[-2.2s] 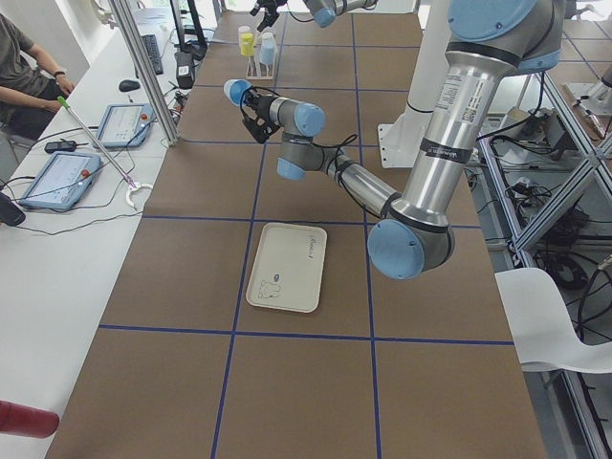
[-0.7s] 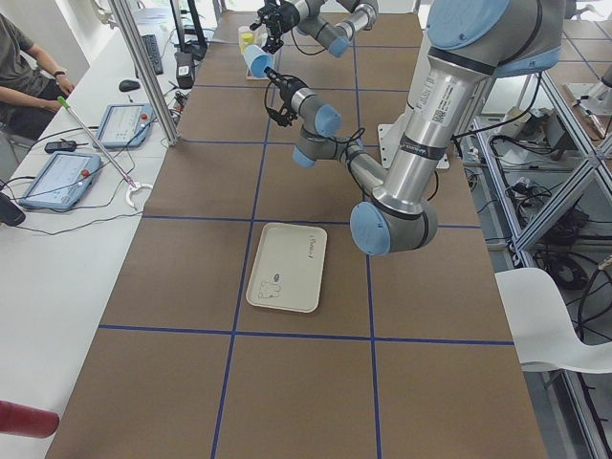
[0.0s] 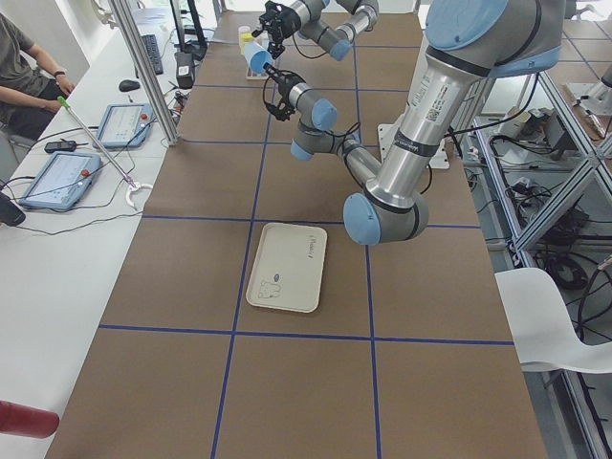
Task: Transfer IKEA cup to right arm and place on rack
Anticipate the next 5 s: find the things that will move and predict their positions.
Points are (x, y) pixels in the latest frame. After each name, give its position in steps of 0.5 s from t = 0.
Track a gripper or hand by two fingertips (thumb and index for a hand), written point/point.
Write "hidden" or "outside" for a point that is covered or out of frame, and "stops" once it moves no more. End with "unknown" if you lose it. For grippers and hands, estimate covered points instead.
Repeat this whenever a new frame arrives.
light blue cup: (256, 57) (260, 54) (262, 51) (262, 51) (261, 50) (258, 47) (250, 40) (240, 32) (238, 25) stops
robot's left gripper: (266, 66)/(266, 65) (269, 63)/(269, 63) (271, 59)/(271, 58) (271, 59)/(271, 59) (274, 63)/(268, 57) (280, 71)/(266, 55) (285, 84)/(274, 65) (286, 106)/(278, 84) (284, 128)/(278, 103) (285, 145)/(281, 118) (285, 148)/(281, 121)
robot's right gripper: (253, 38)/(260, 60) (252, 39)/(259, 61) (252, 40)/(259, 62) (251, 44)/(257, 61) (250, 43)/(256, 60) (247, 39)/(253, 56) (235, 28)/(240, 43) (228, 28)/(233, 33) (229, 25)/(235, 22) (237, 23)/(243, 16) (236, 30)/(241, 21)

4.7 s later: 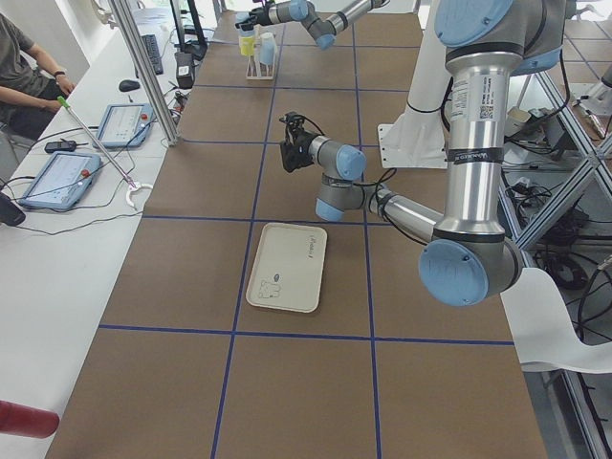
light blue cup: (244, 23) (243, 26) (242, 31) (241, 34) (241, 36) (242, 36) (243, 41) (245, 53) stops
robot's left gripper: (285, 146)/(282, 120) (285, 149)/(281, 122) (285, 150)/(281, 124) (285, 150)/(281, 124) (285, 150)/(281, 123) (285, 150)/(281, 123) (285, 148)/(281, 121) (285, 147)/(281, 120) (279, 146)/(276, 117) (261, 155)/(262, 125) (232, 184)/(242, 157)
robot's right gripper: (237, 26)/(242, 18) (236, 31)/(242, 23) (236, 36)/(241, 28) (234, 40)/(239, 32) (235, 41)/(240, 33) (236, 43)/(241, 35) (237, 44)/(243, 35) (240, 46)/(247, 35) (236, 37)/(242, 27) (232, 8)/outside outside

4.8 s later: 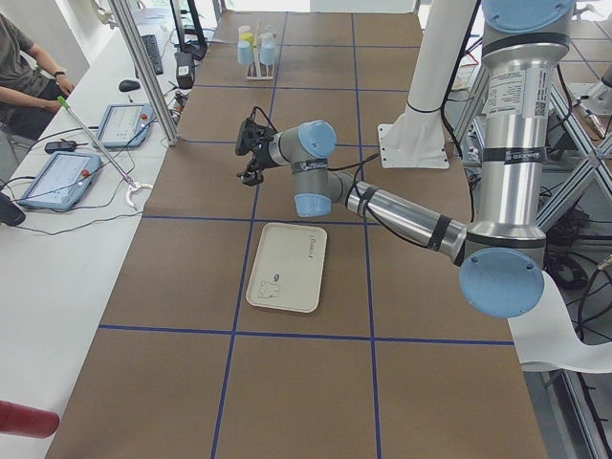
robot's left gripper: (240, 174)/(247, 145) (227, 211)/(242, 188) (230, 248)/(245, 223) (234, 279)/(248, 252) (244, 302)/(259, 274) (254, 312)/(270, 284) (262, 336)/(279, 307) (269, 346)/(282, 314) (272, 328)/(285, 296) (271, 326)/(284, 294) (270, 323)/(283, 292)
robot's right gripper: outside outside (268, 0)/outside (276, 5)/outside (288, 4)/outside (296, 6)/outside (298, 8)/(297, 0) (298, 8)/(298, 0) (298, 8)/(297, 1) (299, 9)/(299, 1) (303, 11)/(303, 4)

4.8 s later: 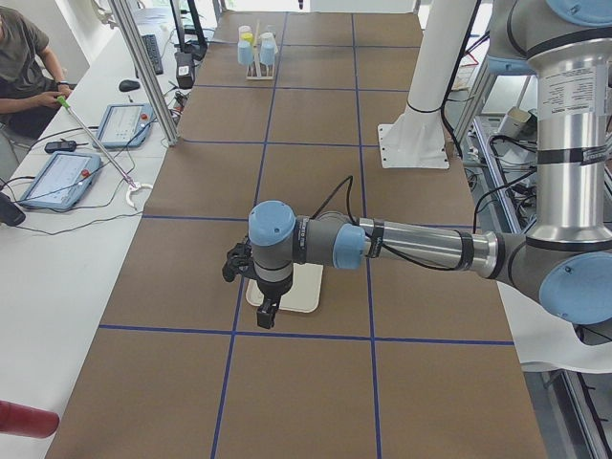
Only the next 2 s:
hand on the left: (63, 95)/(65, 102) (63, 97)/(63, 107) (62, 98)/(60, 111) (57, 103)/(53, 113) (53, 106)/(46, 116)
hand on the right: (65, 95)/(71, 96) (66, 96)/(71, 98) (67, 97)/(71, 100) (61, 104)/(65, 109) (55, 109)/(60, 116)
robot's left gripper: (270, 324)/(283, 292) (270, 323)/(283, 291) (269, 314)/(276, 281) stops

